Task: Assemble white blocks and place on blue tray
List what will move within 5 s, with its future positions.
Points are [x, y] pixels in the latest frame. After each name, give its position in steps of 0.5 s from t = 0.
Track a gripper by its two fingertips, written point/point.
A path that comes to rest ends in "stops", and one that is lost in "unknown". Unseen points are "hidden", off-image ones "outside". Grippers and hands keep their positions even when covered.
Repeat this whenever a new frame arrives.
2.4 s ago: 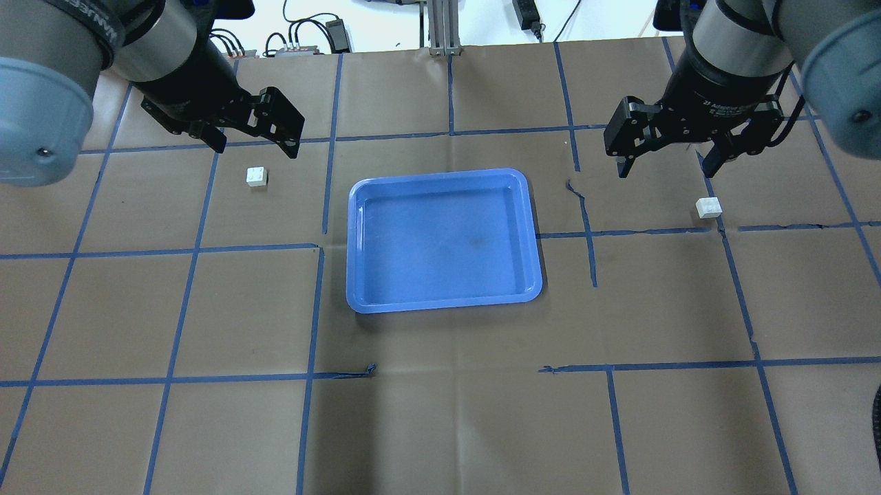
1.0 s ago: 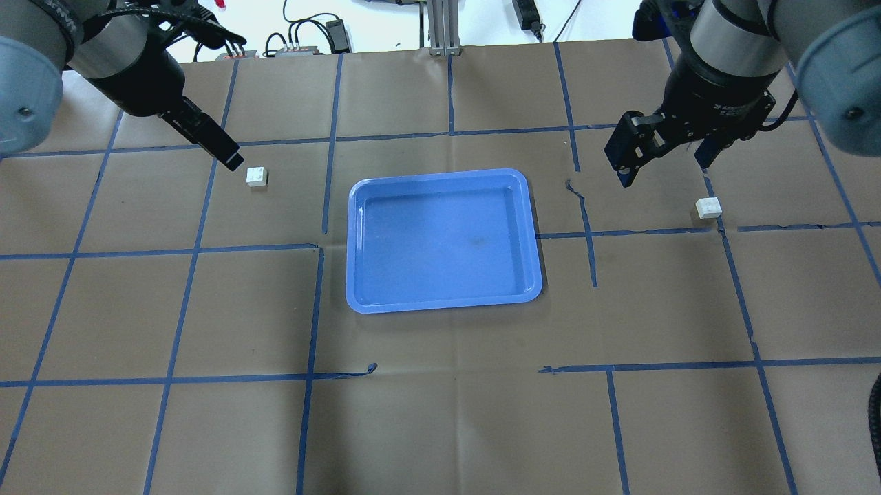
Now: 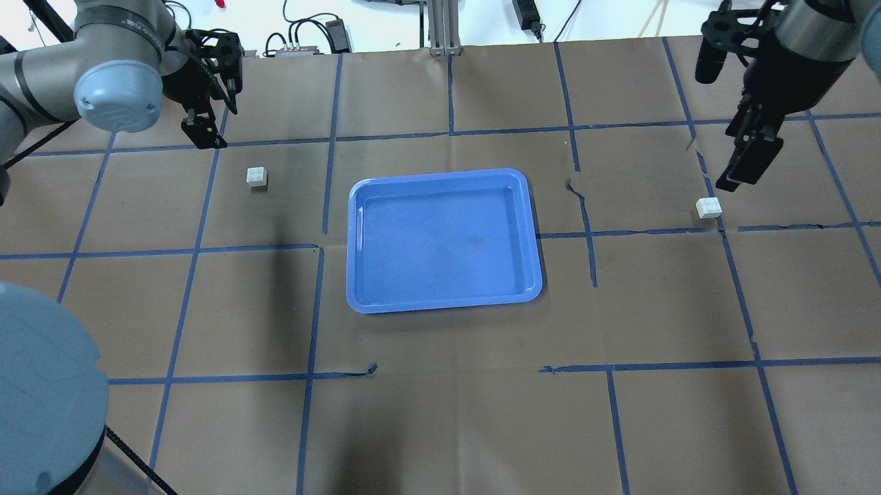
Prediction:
small white block: [256, 176] [256, 176] [256, 176] [256, 176] [256, 176] [256, 176] [256, 176] [256, 176] [256, 176] [260, 166] [284, 164]
robot's left gripper: [219, 99]/[220, 144] [239, 103]/[232, 145] [246, 112]/[238, 152] [253, 128]/[245, 166] [254, 141]/[246, 178] [253, 147]/[245, 184] [256, 146]/[249, 183] [261, 153]/[253, 190] [260, 160]/[254, 190] [256, 163]/[253, 177] [295, 145]/[292, 162]
robot's right gripper: [719, 187]/[731, 138] [787, 173]/[773, 124] [790, 149]/[772, 102] [765, 161]/[749, 116] [744, 185]/[731, 143] [721, 208]/[708, 165] [722, 219]/[709, 177] [726, 227]/[711, 186] [725, 227]/[712, 189] [720, 223]/[710, 194] [718, 219]/[711, 197]

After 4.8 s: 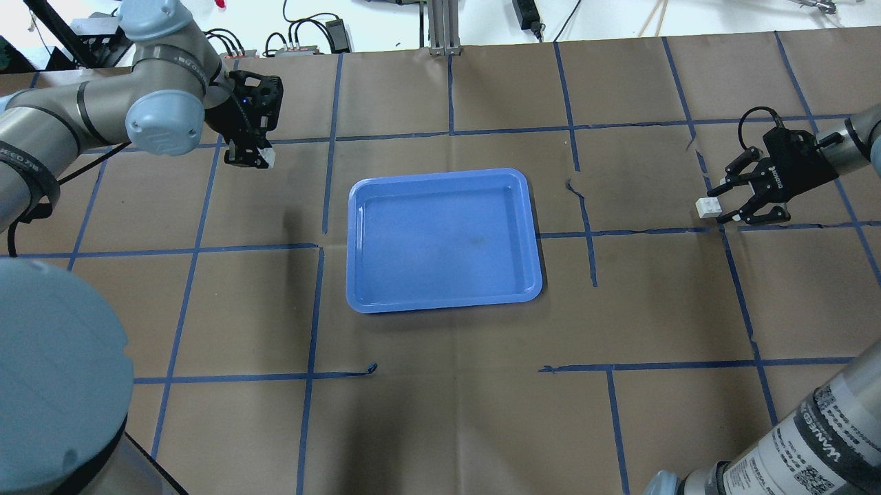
small white block: [264, 157] [320, 177] [376, 197] [418, 214] [418, 223] stops
small white block: [708, 208] [707, 194] [707, 181] [701, 170] [676, 173] [628, 193] [583, 198] [529, 197] [478, 196] [469, 201] [460, 206]
robot's left gripper: [271, 150]/[268, 166] [346, 150]/[344, 167] [402, 172]/[402, 189] [420, 212]/[419, 228] [418, 206]/[417, 237] [384, 174]/[383, 220] [303, 156]/[309, 207] [245, 169]/[275, 213] [209, 172]/[260, 199] [182, 170]/[244, 180] [178, 159]/[244, 163]
robot's right gripper: [719, 220]/[710, 196] [717, 215]/[711, 199] [725, 199]/[720, 183] [707, 176]/[702, 159] [669, 189]/[665, 171] [635, 204]/[630, 186] [591, 208]/[588, 190] [530, 201]/[529, 183] [476, 206]/[477, 188] [458, 216]/[460, 199] [458, 217]/[460, 201]

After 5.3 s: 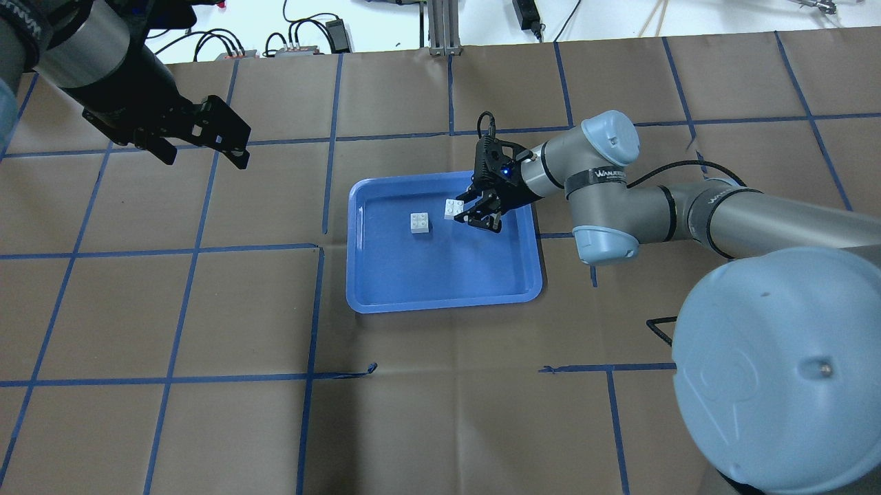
small white block: [454, 209] [444, 218] [438, 222] stops
robot's right gripper: [455, 220]/[456, 204] [447, 226]/[448, 210] [442, 230]/[444, 214] [440, 233]/[441, 217] [440, 234]/[441, 218] [440, 233]/[441, 217] [440, 231]/[441, 215] [439, 231]/[441, 215] [440, 232]/[441, 216] [440, 240]/[444, 204] [443, 238]/[448, 197]

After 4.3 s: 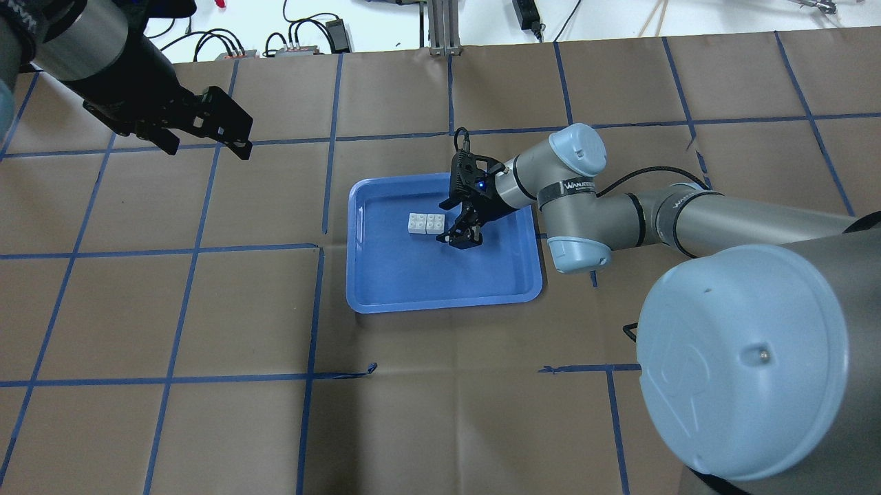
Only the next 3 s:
robot's right gripper: [439, 235]/[442, 211] [442, 240]/[447, 200] [451, 230]/[457, 189] [471, 214]/[479, 173] [527, 193]/[539, 153] [592, 180]/[623, 143] [637, 167]/[705, 149]

